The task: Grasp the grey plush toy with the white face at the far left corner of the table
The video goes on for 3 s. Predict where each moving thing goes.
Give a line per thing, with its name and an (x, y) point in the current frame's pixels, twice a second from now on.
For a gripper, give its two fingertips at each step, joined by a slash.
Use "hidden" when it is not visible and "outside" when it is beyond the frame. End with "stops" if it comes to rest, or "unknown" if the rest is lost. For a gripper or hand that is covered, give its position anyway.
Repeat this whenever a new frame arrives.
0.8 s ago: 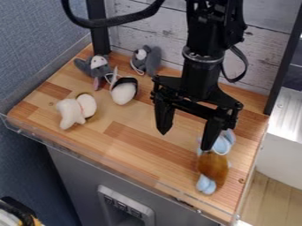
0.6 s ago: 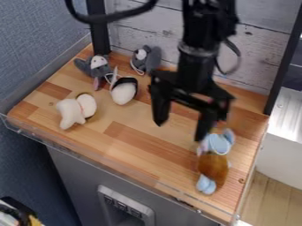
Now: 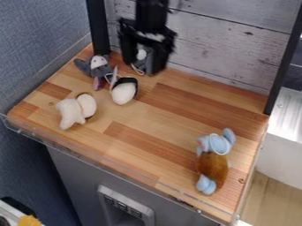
black robot gripper: (128, 65)/(154, 74) (104, 49)/(130, 56) (91, 43)/(115, 49) (93, 51)/(117, 58) (95, 59)/(119, 67) (98, 65)/(116, 71) (100, 67)/(111, 72)

